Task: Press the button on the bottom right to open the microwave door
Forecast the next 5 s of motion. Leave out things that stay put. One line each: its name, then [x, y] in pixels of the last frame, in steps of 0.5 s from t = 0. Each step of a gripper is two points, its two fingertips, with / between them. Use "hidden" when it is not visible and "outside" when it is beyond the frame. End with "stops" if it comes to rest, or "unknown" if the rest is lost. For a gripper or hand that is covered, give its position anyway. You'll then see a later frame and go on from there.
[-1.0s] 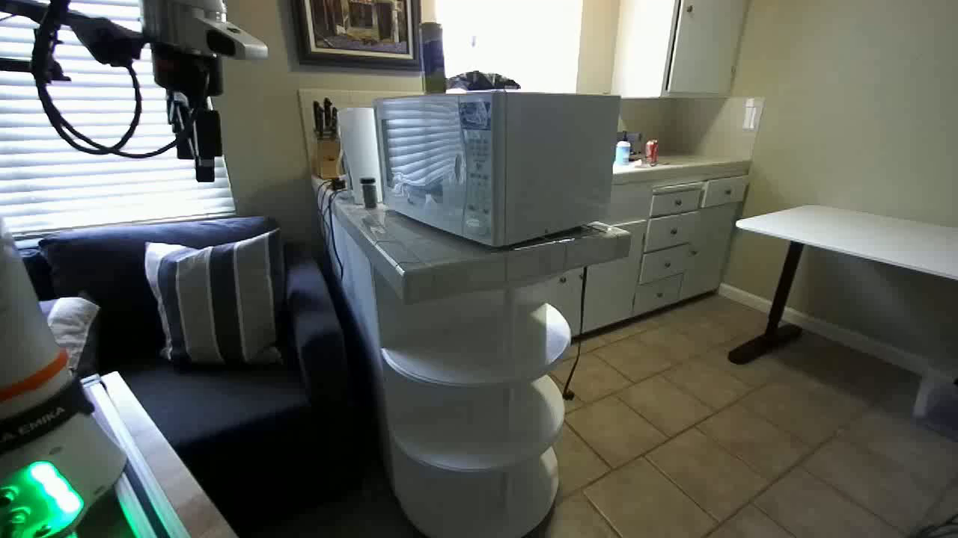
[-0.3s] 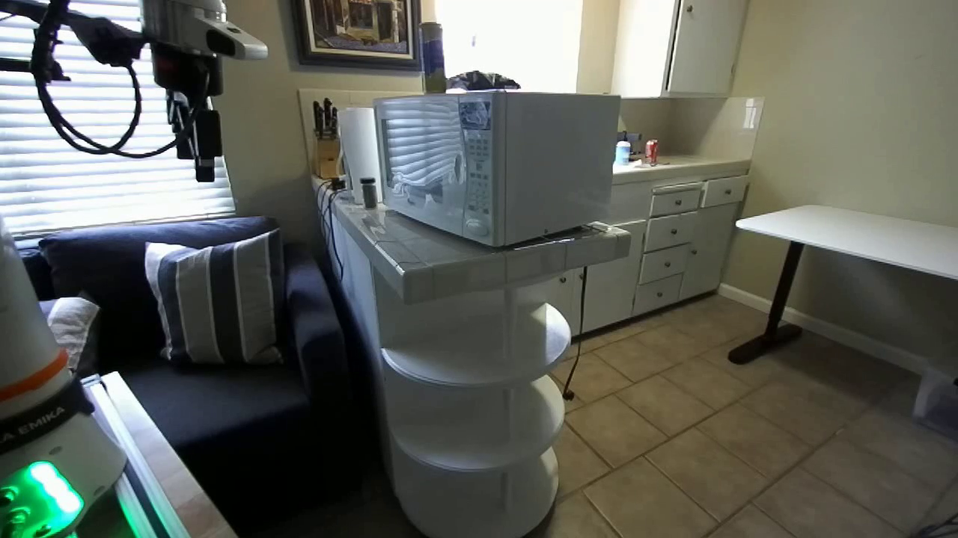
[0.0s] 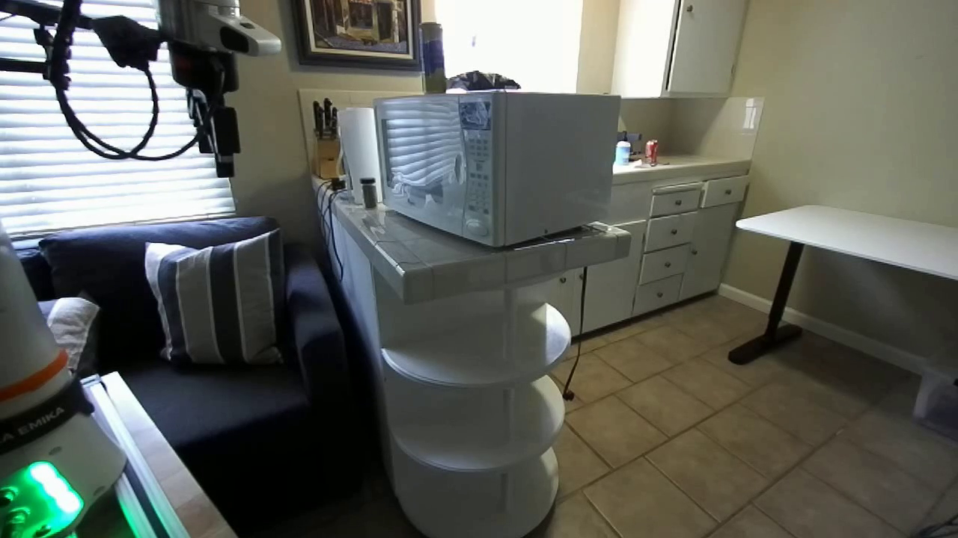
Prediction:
gripper: [229, 178]/[211, 157] [313, 198]/[299, 163] [373, 208]/[358, 169] [379, 209]/[364, 169] [400, 216]/[392, 180] [432, 217]/[431, 205] [458, 229]/[458, 229] [464, 229]/[464, 229] stops

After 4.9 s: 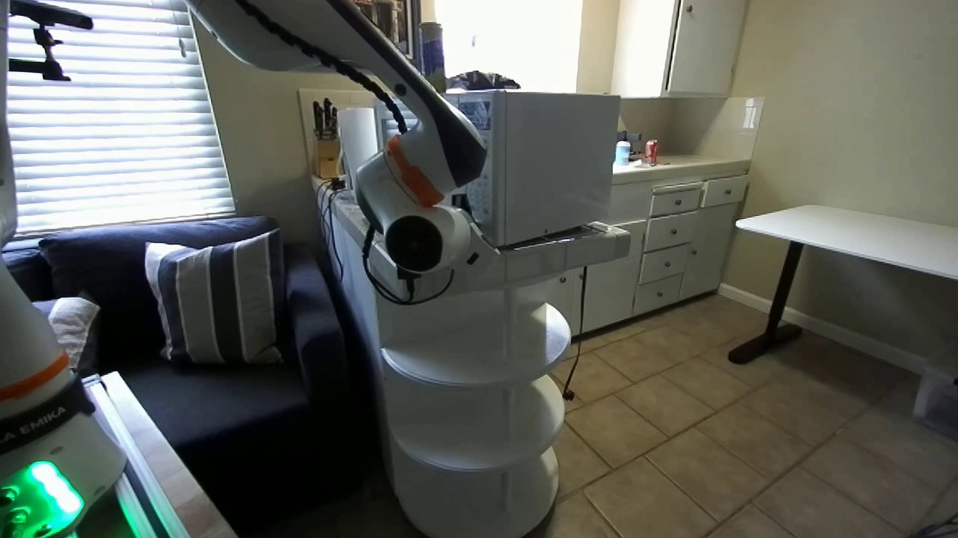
white microwave door: [419, 160] [393, 160] [366, 161] [336, 161] [308, 160] [296, 158] stops
gripper: [468, 226]/[468, 226] [469, 227]/[469, 227] [466, 228]/[466, 228] [427, 226]/[427, 226] [385, 183]/[375, 166] [367, 91]/[335, 74] [372, 71]/[337, 59] stops

